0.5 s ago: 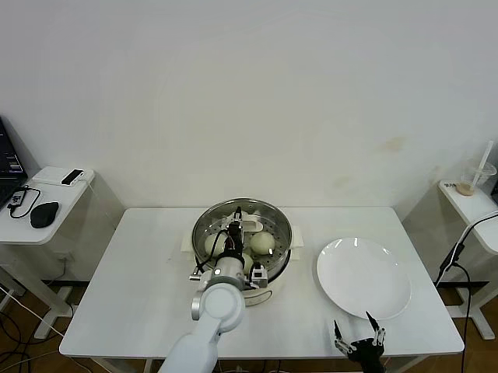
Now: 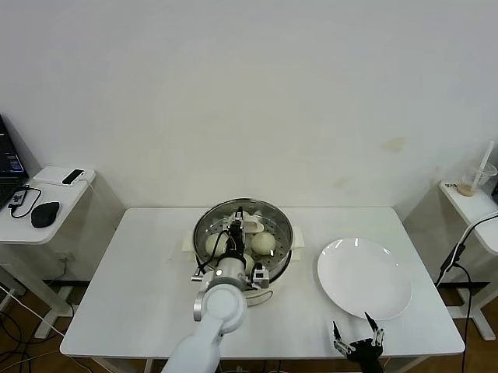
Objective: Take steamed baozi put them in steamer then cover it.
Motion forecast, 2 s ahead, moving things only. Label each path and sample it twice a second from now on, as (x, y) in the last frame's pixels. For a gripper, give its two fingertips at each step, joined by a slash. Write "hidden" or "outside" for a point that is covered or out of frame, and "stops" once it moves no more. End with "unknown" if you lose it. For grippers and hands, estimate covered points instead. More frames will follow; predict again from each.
robot's left gripper: (241, 207)/(242, 210) (245, 204)/(247, 221) (232, 215)/(242, 238) (163, 247)/(198, 263) (129, 295)/(167, 298)

